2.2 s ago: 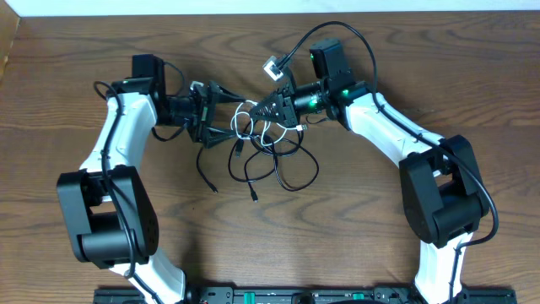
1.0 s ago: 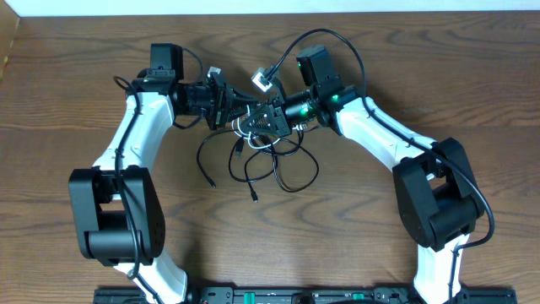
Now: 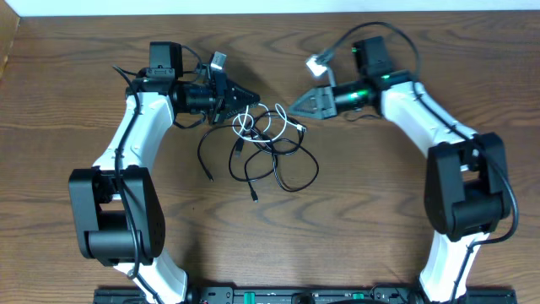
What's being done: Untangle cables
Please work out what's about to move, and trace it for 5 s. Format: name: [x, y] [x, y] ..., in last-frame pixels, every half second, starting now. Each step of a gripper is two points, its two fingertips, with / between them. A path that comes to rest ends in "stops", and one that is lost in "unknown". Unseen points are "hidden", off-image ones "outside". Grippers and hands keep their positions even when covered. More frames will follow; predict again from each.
white cable: [265, 124] [268, 115] [236, 85] [244, 69] [264, 59] [290, 57] [339, 88] [369, 107] [363, 109] [354, 110] [354, 110]
thick black cable: [270, 146] [276, 139] stops
robot's left gripper: [259, 98]/[259, 97] [259, 64]/[259, 63] outside outside outside outside [382, 75]/[383, 75] [363, 106]/[369, 106] [341, 112]/[358, 114] [303, 110]/[304, 110] [237, 113]/[250, 110]
robot's right gripper: [291, 110]/[293, 110] [335, 128]/[342, 130] [347, 132]/[360, 134] [354, 133]/[372, 134] [339, 134]/[364, 133] [374, 128]/[404, 137] [408, 133]/[439, 151] [408, 133]/[440, 151] [406, 131]/[438, 148] [410, 135]/[414, 137] [375, 119]/[397, 130]

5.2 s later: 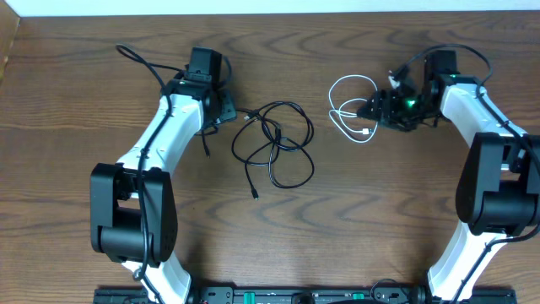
white cable: [354, 110] [352, 111] [350, 112] [352, 113] [354, 114] [372, 108] [428, 87] [485, 112] [486, 112] [484, 115] [476, 123]
robot's right gripper: [358, 113]/[376, 122] [338, 132]/[338, 132] [337, 117]/[346, 117] [355, 107]/[373, 112] [371, 115]/[372, 115] [390, 107]/[390, 107] [456, 88]/[456, 88] [528, 121]/[528, 121] [531, 122]/[531, 122] [510, 120]/[510, 120] [493, 112]/[519, 134]

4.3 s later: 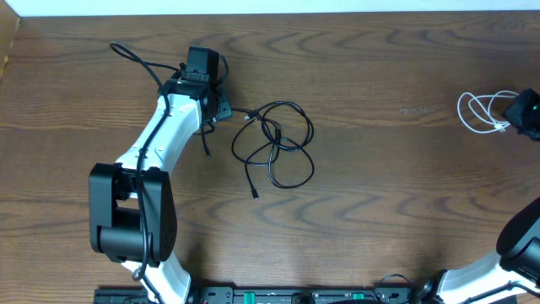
white cable: [487, 112] [479, 120] [472, 127] [466, 133] [469, 131] stops
robot's left gripper: [205, 114]/[222, 109] [205, 114]/[222, 109] [205, 114]/[222, 109] [205, 114]/[222, 109] [213, 112]/[223, 109] [219, 112]/[229, 110] [237, 119]/[244, 117] [256, 134]/[270, 131] [271, 142]/[287, 140] [278, 144]/[283, 143] [269, 136]/[286, 136]
robot's right gripper: [516, 115]/[516, 115] [496, 112]/[519, 131] [481, 111]/[504, 130] [439, 102]/[472, 110] [427, 98]/[466, 100] [407, 85]/[431, 86] [377, 99]/[381, 99] [331, 115]/[337, 115] [326, 120]/[335, 119] stops

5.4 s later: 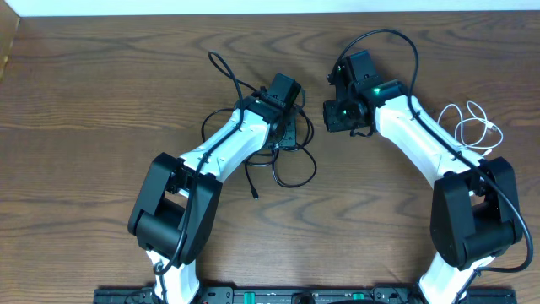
thin black cable: [263, 144] [272, 128] [263, 118] [256, 107] [249, 97] [236, 97] [233, 108] [235, 114] stops
thick black cable: [278, 138] [283, 134] [283, 133] [285, 145] [286, 156] stops
robot's left gripper: [280, 139]/[281, 139] [286, 89]/[288, 89] [266, 55]/[268, 55] [247, 19]/[249, 20] [237, 26]/[239, 27] [171, 43]/[173, 43] [208, 83]/[209, 83] [212, 106]/[234, 105] [248, 120]/[261, 119] [268, 153]/[285, 152] [265, 159]/[281, 160]

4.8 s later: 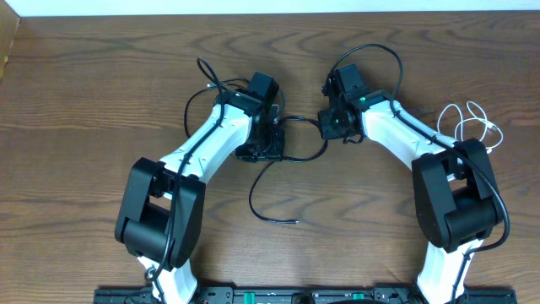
thick black cable: [287, 158] [287, 158] [287, 152] [287, 139] [287, 125] [285, 121] [296, 146] [294, 161] [293, 164] [287, 167] [284, 168]
robot's left gripper: [266, 158]/[282, 158] [271, 162]/[287, 164] [274, 164]/[275, 164] [278, 142]/[279, 142] [281, 118]/[282, 118] [281, 111]/[282, 112] [298, 138]/[299, 139] [296, 157]/[298, 158] [288, 166]/[290, 167] [283, 175]/[284, 176] [275, 171]/[276, 171]
robot's right gripper: [323, 129]/[331, 128] [322, 129]/[331, 128] [321, 129]/[332, 128] [313, 130]/[334, 128] [313, 127]/[338, 127] [321, 115]/[336, 120] [321, 115]/[334, 119] [341, 123]/[351, 124] [321, 127]/[332, 124] [299, 134]/[309, 127] [299, 134]/[310, 126]

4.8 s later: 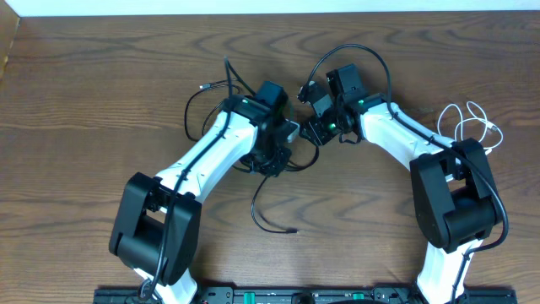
thick black cable: [284, 169] [284, 168] [286, 167] [289, 166] [289, 166] [289, 166] [280, 161] [281, 154] [289, 157] stops
robot's left gripper: [276, 172]/[277, 172] [275, 171]/[276, 171] [279, 157]/[280, 158] [277, 155]/[290, 158] [276, 144]/[291, 148] [272, 141]/[285, 144] [271, 134]/[272, 134] [268, 126]/[269, 126] [284, 131]/[285, 131] stops
robot's right gripper: [300, 133]/[310, 125] [300, 135]/[307, 129] [309, 136]/[309, 136] [317, 131]/[317, 131] [316, 133]/[316, 133] [316, 133]/[316, 133] [305, 133]/[305, 133] [329, 120]/[329, 120] [322, 121]/[327, 117] [306, 125]/[313, 125] [301, 123]/[312, 129]

